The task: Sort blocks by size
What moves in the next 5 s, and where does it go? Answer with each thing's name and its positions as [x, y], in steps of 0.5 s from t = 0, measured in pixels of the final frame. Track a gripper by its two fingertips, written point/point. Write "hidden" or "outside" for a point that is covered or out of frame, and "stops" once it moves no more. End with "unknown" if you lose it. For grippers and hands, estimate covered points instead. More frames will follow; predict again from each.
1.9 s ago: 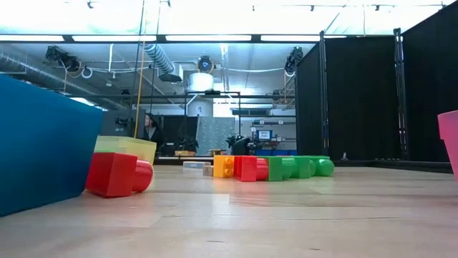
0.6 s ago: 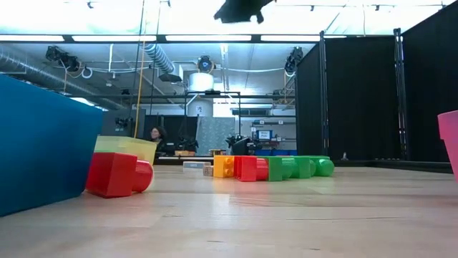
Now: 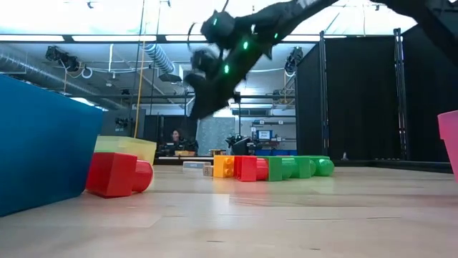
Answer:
robot's right gripper: [190, 115]/[199, 116] [206, 135]/[222, 135] [214, 141]/[225, 140] [214, 149]/[225, 148] [217, 139]/[225, 137] [211, 16]/[217, 23] outside outside [278, 20]/[280, 25] [275, 128]/[277, 130] [282, 159]/[281, 159]

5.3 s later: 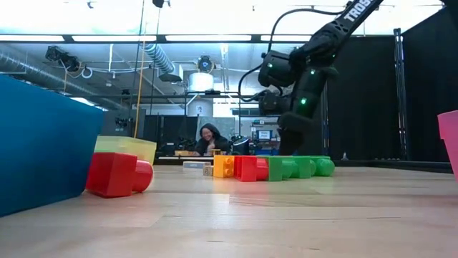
long wooden block: hidden [283, 133] [339, 53] hidden hidden hidden hidden hidden hidden hidden hidden
long wooden block: hidden [330, 166] [330, 166] [330, 166] [330, 166] [330, 166] [330, 166] [359, 128] [414, 55] hidden hidden
robot's right gripper: [279, 171]/[279, 169] [273, 143]/[275, 142] [315, 55]/[313, 63] outside outside [333, 75]/[328, 75] [335, 150]/[318, 149] [322, 178]/[318, 177] [356, 77]/[352, 82] outside outside

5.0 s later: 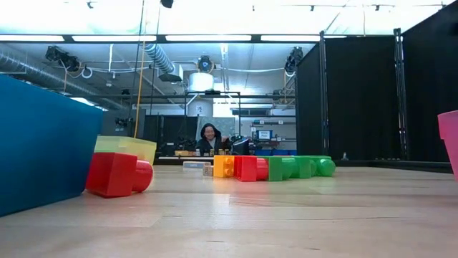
orange round-stud block: hidden hidden hidden hidden [277, 121] [148, 61] [31, 17] hidden hidden hidden hidden
robot's right gripper: outside [319, 98]/[322, 96] [311, 153]/[314, 151] [315, 178]/[318, 175] [293, 124]/[298, 126] [173, 41]/[179, 53] outside outside [208, 77]/[209, 85] [315, 128]/[303, 127] [328, 161]/[317, 156]

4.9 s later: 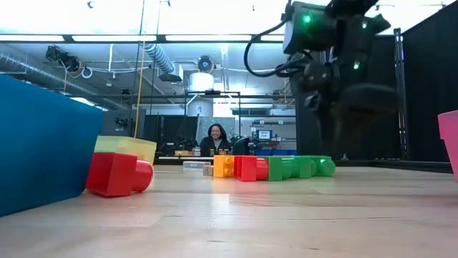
green round-stud block: [318, 166] [316, 166] [314, 165] [275, 135] [165, 70] [107, 102] hidden hidden hidden hidden hidden
robot's right gripper: [339, 160]/[325, 154] [315, 173]/[306, 167] [313, 177]/[310, 175] [291, 120]/[292, 122] [167, 67]/[171, 71] [107, 90]/[112, 94] [148, 81]/[160, 91] [249, 131]/[259, 133] [245, 153]/[261, 152] [248, 155]/[260, 155] [253, 154]/[269, 153]

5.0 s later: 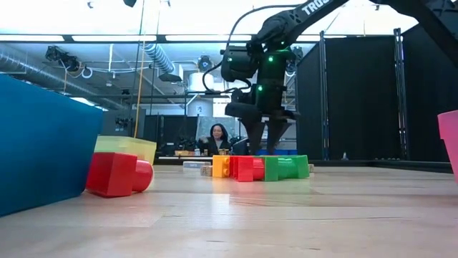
long wooden block: hidden hidden hidden hidden hidden hidden hidden hidden hidden [283, 132] [334, 53]
robot's right gripper: [253, 154]/[269, 153] [263, 169]/[272, 169] [271, 145]/[278, 145] outside outside [445, 41]/[441, 47] [289, 89]/[294, 86] [286, 135]/[288, 134] [281, 164]/[287, 160] [291, 169]/[292, 169] [308, 66]/[309, 70]

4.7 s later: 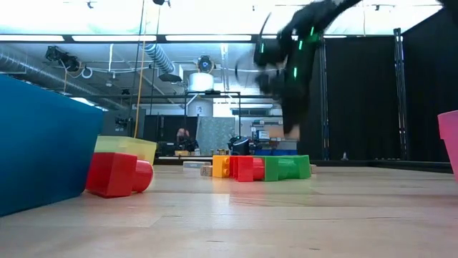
long wooden block: [283, 132] [368, 1] hidden hidden hidden hidden hidden hidden hidden hidden hidden
wooden block with red print: [306, 169] [306, 169] [306, 169] [306, 169] [306, 169] [312, 169] [330, 154] [357, 77] hidden hidden hidden
robot's left gripper: outside outside outside outside outside outside outside [203, 8]/outside [219, 85]/[218, 80] [203, 119]/[205, 118] [193, 140]/[194, 140]
robot's right gripper: [287, 141]/[289, 141] outside/[385, 6] outside outside [296, 109]/[319, 106] [296, 174]/[322, 173] [312, 184]/[323, 183] [318, 98]/[327, 104] outside outside outside

